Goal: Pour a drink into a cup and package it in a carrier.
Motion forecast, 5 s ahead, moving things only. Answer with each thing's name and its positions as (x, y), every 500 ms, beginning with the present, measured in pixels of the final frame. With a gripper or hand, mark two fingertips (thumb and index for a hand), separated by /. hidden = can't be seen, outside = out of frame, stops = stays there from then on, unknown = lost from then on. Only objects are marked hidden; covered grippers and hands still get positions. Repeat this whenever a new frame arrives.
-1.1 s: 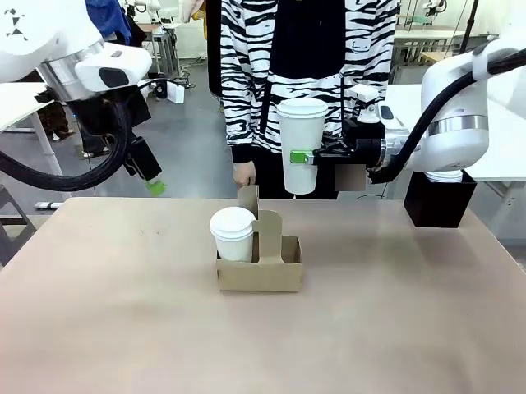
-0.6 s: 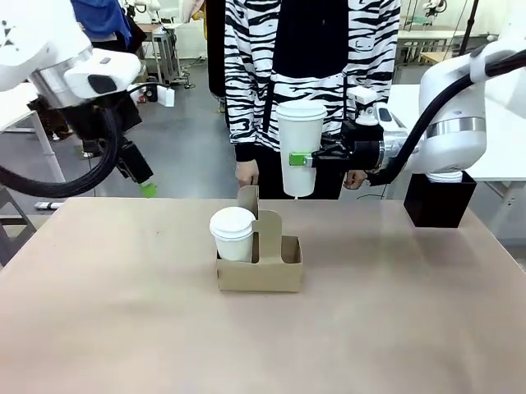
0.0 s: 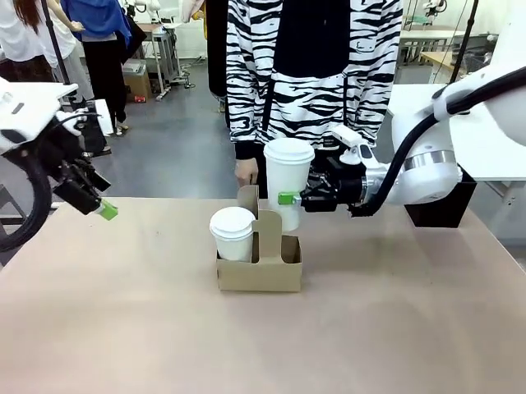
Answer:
white lidded paper cup: (288, 184) (289, 207) (283, 224) (283, 239) (285, 244) stops
hand on the left: (254, 182)/(248, 185) (255, 183)/(249, 186) (255, 185)/(249, 189) (254, 188)/(248, 191) (255, 186)/(249, 189) (256, 184)/(250, 188) (257, 184)/(251, 188) (261, 185)/(254, 188) (265, 189)/(258, 190) (251, 151)/(246, 163) (267, 208)/(255, 222)
hand on the right: outside outside (349, 182)/(353, 187) (348, 184)/(352, 189) (348, 182)/(351, 187) (348, 184)/(351, 190) (350, 188)/(353, 193) (353, 189)/(357, 194) (361, 190)/(364, 195) (351, 185)/(353, 190) (319, 176)/(317, 181)
robot's right gripper: (268, 180)/(278, 196) (268, 204)/(281, 222) (263, 223)/(277, 241) (266, 234)/(283, 256) (278, 221)/(296, 245) (327, 214)/(342, 236) (428, 210)/(425, 224) (449, 213)/(436, 224) stops

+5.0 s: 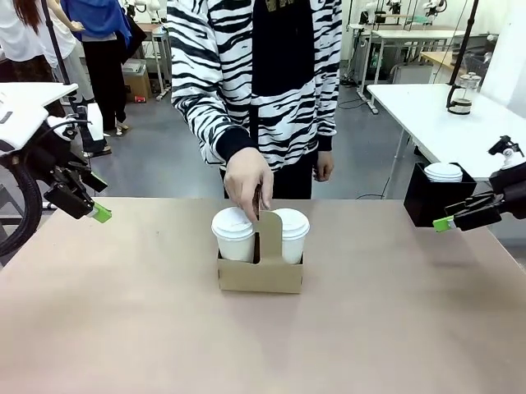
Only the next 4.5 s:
white lidded paper cup: (287, 246) (310, 198) (337, 148) (379, 116) (423, 114) (442, 109) (449, 102) (459, 99) (465, 99) (471, 99)
white lidded paper cup: (236, 245) (263, 196) (305, 149) (372, 121) (431, 118) (461, 111) (475, 102) (485, 99) hidden hidden
brown cardboard cup carrier: (261, 250) (285, 204) (320, 156) (375, 125) (425, 122) (449, 113) (460, 104) (472, 99) (476, 100) (479, 101)
hand on the left: (267, 208)/(255, 222) (289, 160)/(290, 167) (326, 113)/(335, 114) (388, 86)/(396, 85) (443, 86)/(449, 85) (464, 82)/(471, 82) (471, 72)/(477, 73) (467, 78)/(472, 80) (431, 110)/(431, 115) (394, 142)/(390, 150)

